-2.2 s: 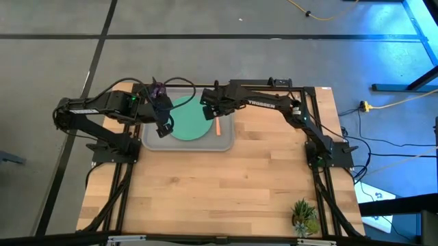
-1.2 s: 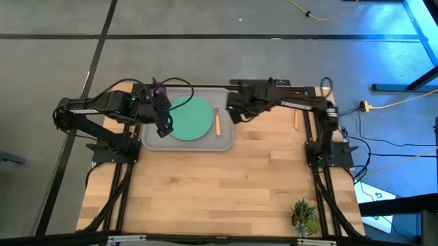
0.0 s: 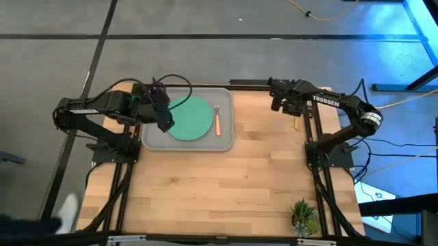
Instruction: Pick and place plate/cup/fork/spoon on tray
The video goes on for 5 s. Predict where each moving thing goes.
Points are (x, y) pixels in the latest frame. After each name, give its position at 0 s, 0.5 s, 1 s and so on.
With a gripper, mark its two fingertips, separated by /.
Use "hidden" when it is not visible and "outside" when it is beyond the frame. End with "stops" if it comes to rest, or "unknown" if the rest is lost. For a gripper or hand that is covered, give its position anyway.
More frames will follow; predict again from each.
robot's left gripper: (166, 102)/(168, 104) (167, 97)/(169, 99) (172, 93)/(174, 95) (179, 96)/(181, 98) (179, 96)/(181, 97) stops
robot's right gripper: (290, 113)/(292, 114) (297, 118)/(300, 119) (295, 120)/(298, 121) (298, 119)/(301, 120) (294, 121)/(297, 121) (287, 118)/(290, 119) (286, 108)/(288, 108) (292, 105)/(294, 106) stops

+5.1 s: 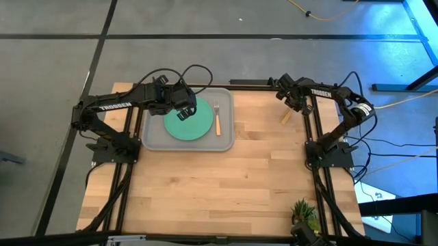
potted succulent plant: (305, 219) (305, 219) (305, 219) (301, 218) (298, 217) (296, 216) (297, 216) (300, 216) (302, 216) stops

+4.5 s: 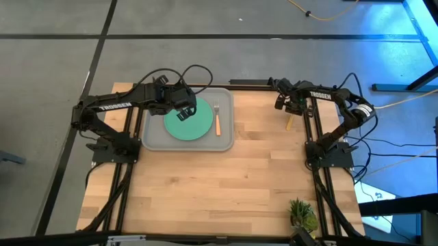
spoon with yellow handle: (293, 115) (293, 116) (293, 116) (279, 125) (269, 134) (268, 134) (268, 133) (265, 131) (262, 132) (257, 136) (256, 137)
robot's right gripper: (292, 112)/(295, 113) (292, 114)/(294, 115) (291, 114)/(291, 114) (281, 120)/(281, 120) (268, 132)/(268, 132) (265, 131)/(268, 131) (265, 131)/(268, 131) (264, 129)/(264, 129) (258, 125)/(258, 125) (257, 131)/(257, 131) (257, 132)/(257, 132)

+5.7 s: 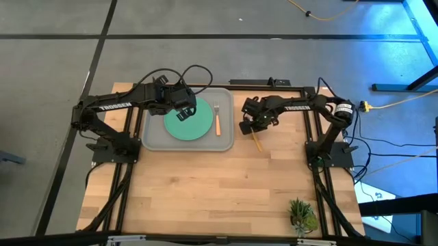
spoon with yellow handle: (255, 137) (255, 137) (255, 137) (255, 137) (255, 137) (255, 137) (255, 137) (254, 136) (250, 133) (244, 129) (234, 125)
robot's right gripper: (254, 132)/(255, 131) (254, 131)/(255, 130) (254, 130)/(255, 130) (252, 132)/(254, 131) (250, 131)/(250, 131) (249, 131)/(253, 129) (249, 134)/(254, 132) (250, 133)/(250, 133) (245, 127)/(245, 127) (241, 123)/(241, 123) (229, 118)/(229, 118)

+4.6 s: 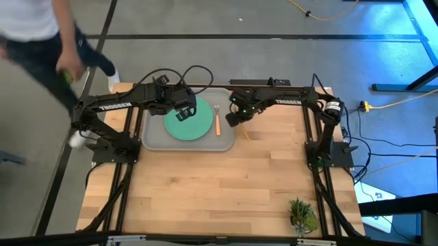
spoon with yellow handle: (243, 128) (232, 124) (226, 125) stops
robot's right gripper: (239, 121)/(239, 121) (227, 117)/(227, 117) (223, 119)/(223, 119) (226, 116)/(226, 116) (228, 115)/(228, 115) (226, 116)/(227, 116) (222, 111)/(222, 111) (224, 110)/(225, 110) (224, 112)/(224, 112) (222, 113)/(224, 111) (223, 117)/(226, 116)

